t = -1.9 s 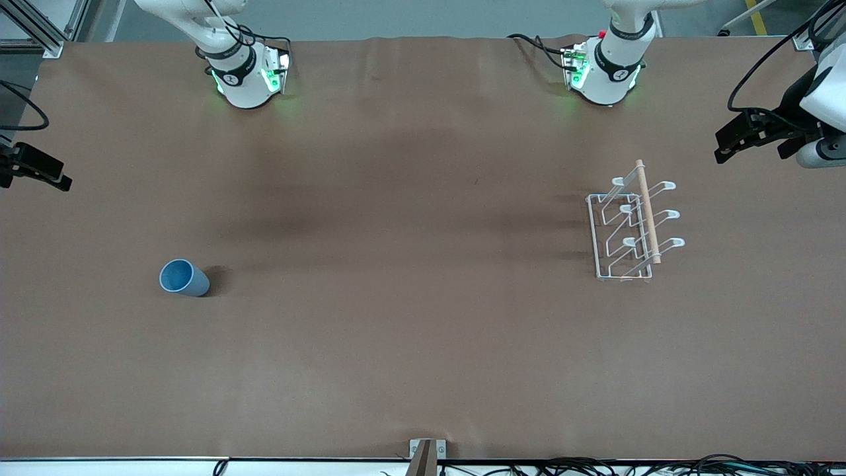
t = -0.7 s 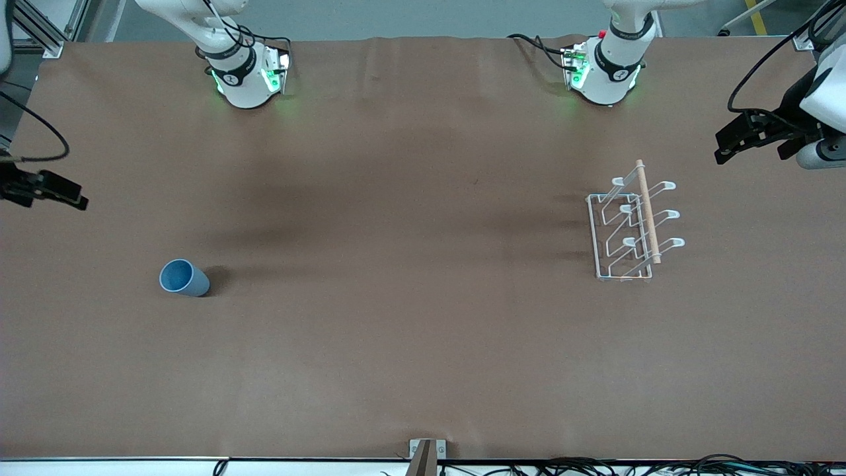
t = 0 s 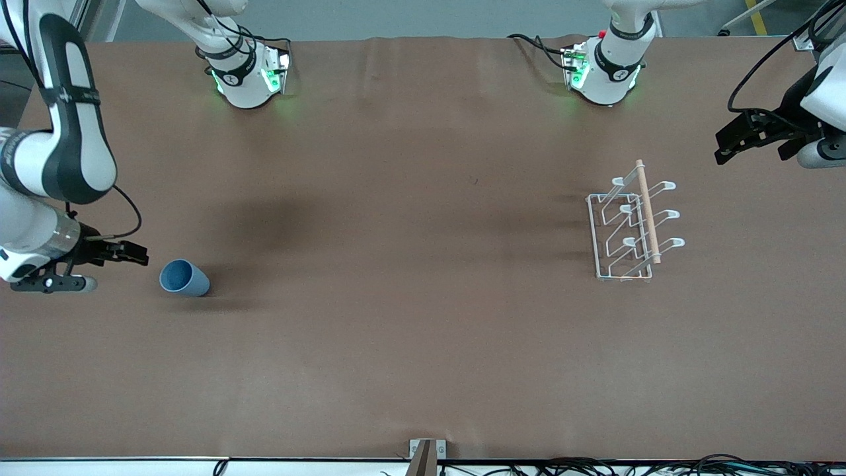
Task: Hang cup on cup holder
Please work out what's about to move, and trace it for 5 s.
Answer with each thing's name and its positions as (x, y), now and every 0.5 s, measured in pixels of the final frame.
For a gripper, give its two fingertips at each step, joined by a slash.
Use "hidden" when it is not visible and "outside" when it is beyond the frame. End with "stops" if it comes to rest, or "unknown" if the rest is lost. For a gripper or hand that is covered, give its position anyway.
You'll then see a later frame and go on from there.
blue cup: (185, 278) (185, 278) (184, 278) (185, 280) (212, 269) (256, 252) (310, 235) (333, 235) (357, 235) (367, 233) (368, 233)
robot's left gripper: (720, 160)/(778, 155) (720, 160)/(778, 156) (719, 161)/(778, 156) (719, 161)/(778, 156) (719, 161)/(778, 156) (709, 160)/(768, 156) (625, 187)/(681, 195) (511, 186)/(562, 206) (456, 200)/(502, 229) (402, 189)/(439, 223) (380, 186)/(412, 222)
robot's right gripper: (102, 261)/(143, 261) (124, 274)/(160, 276) (154, 276)/(171, 277) (156, 281)/(158, 281) (154, 273)/(156, 273) (243, 255)/(245, 255) (304, 229)/(304, 228) (341, 233)/(341, 233) (353, 231)/(353, 231) stops

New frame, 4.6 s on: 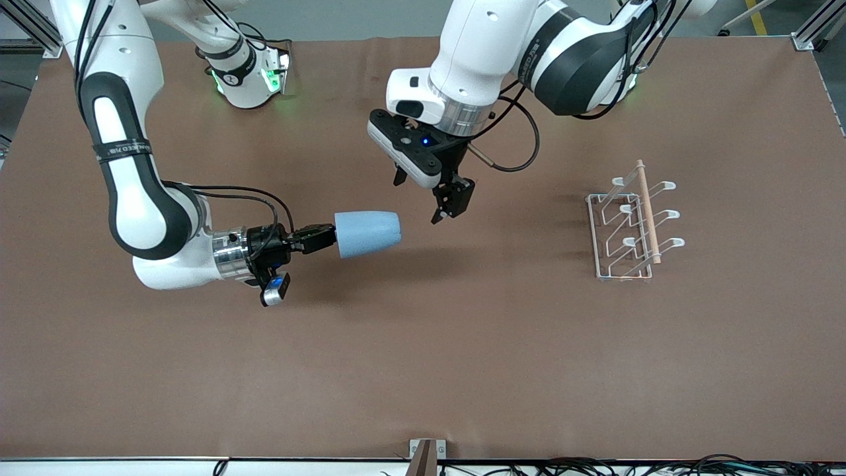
blue cup: (368, 233) (368, 233) (367, 233) (366, 234) (371, 237) (420, 247) (529, 249) (637, 234) (653, 229) (643, 233) (632, 238)
robot's left gripper: (398, 186)/(433, 221) (373, 190)/(402, 227) (364, 202)/(388, 239) (364, 220)/(381, 252) (371, 224)/(387, 253) (415, 229)/(434, 257) (528, 228)/(551, 256) (638, 216)/(659, 246) (650, 214)/(666, 245) (651, 216)/(663, 247) (636, 223)/(650, 251)
robot's right gripper: (357, 228)/(357, 228) (357, 228)/(357, 228) (357, 228)/(357, 228) (356, 229)/(356, 229) (354, 226)/(355, 230) (312, 234)/(324, 241) (233, 246)/(253, 251) (132, 258)/(166, 261) (7, 241)/(59, 245) outside/(20, 236) outside/(28, 213)

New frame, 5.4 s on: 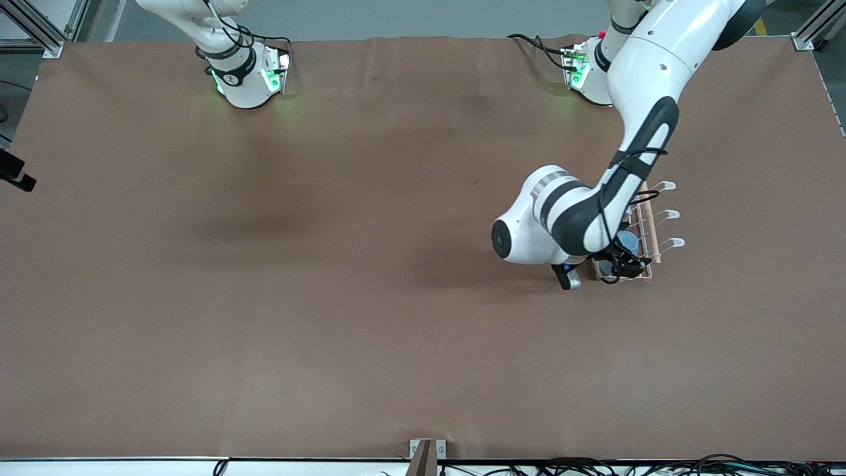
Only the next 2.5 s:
robot's left gripper: (629, 227)/(649, 260) (609, 226)/(648, 246) (630, 228)/(685, 229) (669, 201)/(734, 196) (722, 165)/(783, 160) (719, 151)/(779, 150)
robot's right gripper: outside/(31, 187) outside/(50, 176) outside/(46, 178) outside/(52, 184) (4, 186)/(57, 190) (4, 189)/(58, 192)

